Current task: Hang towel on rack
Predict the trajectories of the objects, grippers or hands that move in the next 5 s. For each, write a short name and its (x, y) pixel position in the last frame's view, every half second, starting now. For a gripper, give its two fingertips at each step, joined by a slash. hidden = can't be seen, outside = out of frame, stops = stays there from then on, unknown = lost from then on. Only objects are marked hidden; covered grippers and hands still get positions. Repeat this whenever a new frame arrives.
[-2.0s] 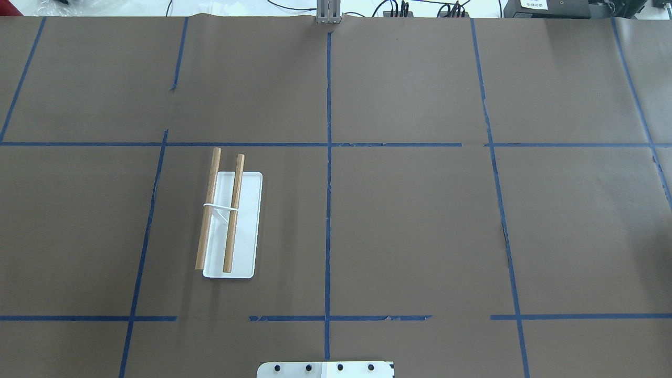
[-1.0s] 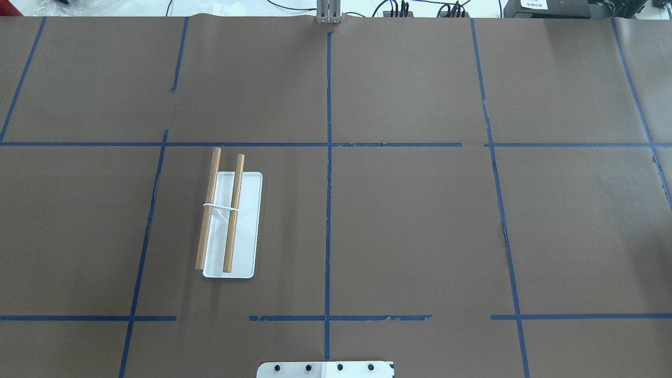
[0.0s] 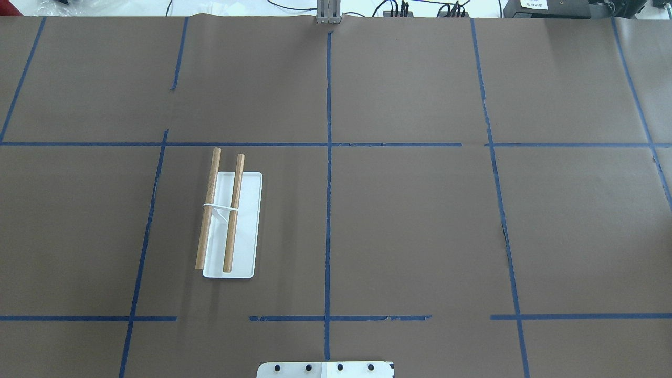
purple towel: hidden hidden hidden (650, 187) (579, 178) (503, 168) (426, 158) (386, 162) (358, 167) (351, 166) (352, 168)
robot's left gripper: outside outside outside outside outside (37, 65)/(74, 69) (159, 102)/(198, 82) (258, 136)/(295, 106) (289, 146)/(320, 114) (305, 159)/(334, 129) (322, 158)/(332, 148)
robot's right gripper: outside outside outside outside (647, 129)/(647, 129) (531, 112)/(531, 112) (442, 123)/(442, 123) (389, 134)/(389, 134) (365, 136)/(365, 136) (356, 135)/(356, 134) (355, 135)/(355, 134)

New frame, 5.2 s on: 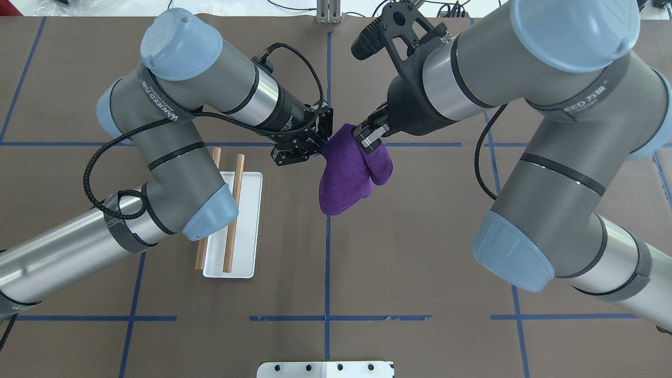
purple towel: (353, 169) (348, 168) (306, 173) (259, 178) (232, 185) (222, 186) (229, 190) stops
robot's left gripper: (327, 154)/(329, 152) (322, 148)/(323, 146) (292, 148)/(293, 147) (252, 154)/(253, 152) (195, 166)/(196, 165) (174, 172)/(175, 171) (167, 172)/(176, 167) (128, 171)/(164, 161) (27, 132)/(67, 143) outside outside
robot's right gripper: (356, 135)/(356, 135) (362, 143)/(364, 141) (391, 171)/(424, 149) (449, 172)/(484, 149) (562, 144)/(589, 115) (634, 141)/(658, 111) (645, 141)/(670, 111) outside outside outside outside

